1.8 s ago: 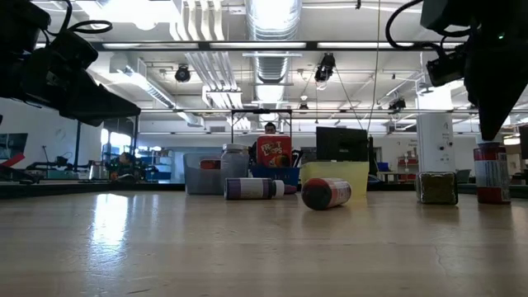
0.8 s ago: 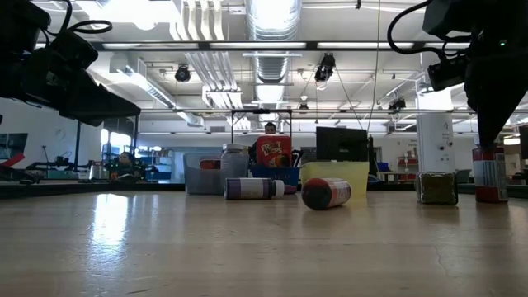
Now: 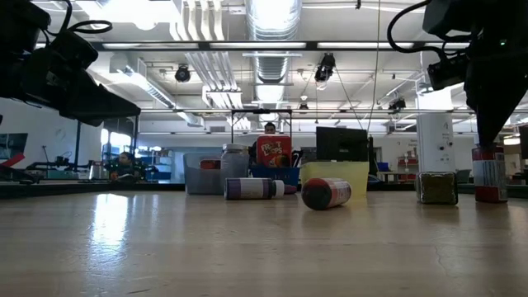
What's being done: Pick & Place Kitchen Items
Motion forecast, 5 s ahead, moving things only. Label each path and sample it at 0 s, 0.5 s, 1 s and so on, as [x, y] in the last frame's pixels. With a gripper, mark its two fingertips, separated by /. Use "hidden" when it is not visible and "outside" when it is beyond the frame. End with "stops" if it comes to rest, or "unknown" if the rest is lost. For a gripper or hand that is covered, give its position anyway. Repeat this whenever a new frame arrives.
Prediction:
red food coloring bottle: [490, 169] [462, 149] [412, 129] [366, 116] [348, 131] [343, 145] [341, 157] [341, 164] stops
robot's right gripper: [487, 146]/[486, 147] [461, 125]/[461, 128] [411, 97]/[413, 100] [365, 98]/[368, 99] [349, 114]/[352, 116] [341, 130]/[344, 131] [338, 140]/[341, 141] [337, 153]/[340, 154] [337, 160]/[341, 160] stops

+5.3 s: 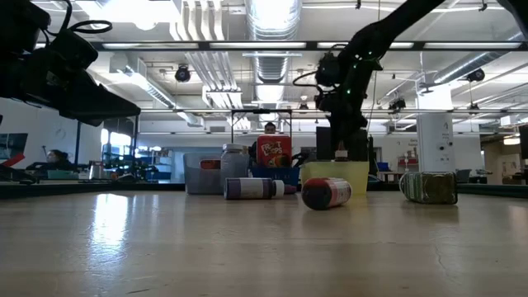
robot's right gripper: [332, 150]/[337, 151] [331, 117]/[336, 120] [346, 81]/[348, 85] [363, 39]/[363, 47] [386, 31]/[382, 42] [430, 5]/[424, 17] outside/[494, 10] outside outside outside outside

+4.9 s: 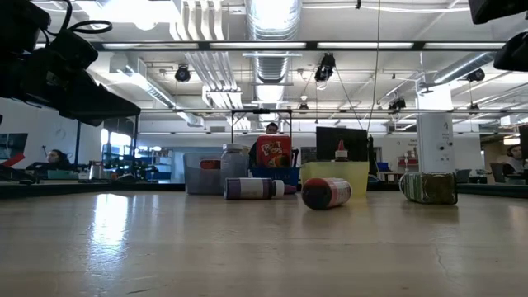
green food coloring bottle: hidden hidden hidden [526, 163] [526, 163] [517, 161] [470, 147] [395, 121] [354, 111] [349, 116] [348, 125]
robot's right gripper: outside outside outside outside outside outside [475, 119]/[464, 123] [390, 92]/[386, 97] [350, 88]/[351, 92] [347, 100]/[350, 103] [341, 104]/[345, 107]

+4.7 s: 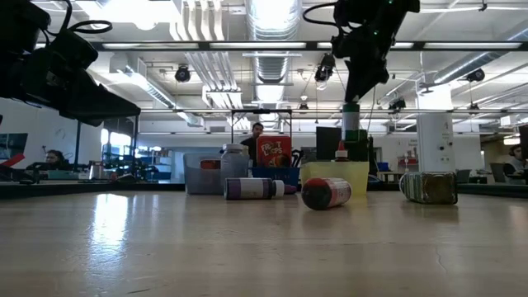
green food coloring bottle: [351, 119] [347, 130] [347, 147] [347, 159] [347, 165] stops
robot's right gripper: [347, 103]/[350, 105] [341, 111]/[345, 113] [343, 132]/[347, 134] [342, 145]/[346, 146] [342, 149]/[346, 151] [343, 152]/[348, 153] [343, 153]/[348, 154] [341, 151]/[347, 154] [334, 137]/[341, 139] [350, 106]/[355, 109] [365, 71]/[366, 73]

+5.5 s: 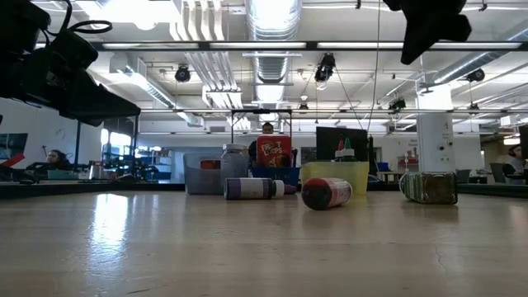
glass oregano jar: [429, 187] [429, 187] [429, 187] [429, 187] [429, 187] [429, 187] [431, 187] [441, 185] [356, 154] [268, 116] [199, 141]
robot's right gripper: [403, 65]/[403, 65] [473, 107]/[481, 107] [448, 123]/[480, 124] [405, 133]/[443, 136] [403, 166]/[445, 164] [400, 197]/[435, 193] [406, 203]/[431, 200] [404, 193]/[428, 190] [336, 142]/[355, 148] [256, 87]/[271, 98] [177, 112]/[196, 115]

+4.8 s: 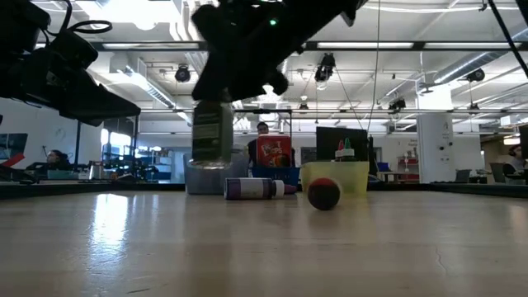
glass oregano jar: [212, 129] [179, 158] [181, 163] stops
robot's left gripper: [136, 121]/[132, 119] [136, 121]/[132, 119] [136, 121]/[132, 119] [136, 121]/[132, 119] [136, 121]/[132, 119] [136, 121]/[132, 119] [136, 121]/[132, 119] [136, 121]/[132, 119] [136, 121]/[132, 119] [140, 109]/[137, 106] [137, 99]/[133, 94]
robot's right gripper: [200, 98]/[217, 104] [161, 124]/[183, 126] [159, 113]/[184, 116] [250, 59]/[262, 59] [356, 53]/[358, 54] [386, 41]/[386, 41] [393, 48]/[390, 50] [394, 47]/[389, 50] stops

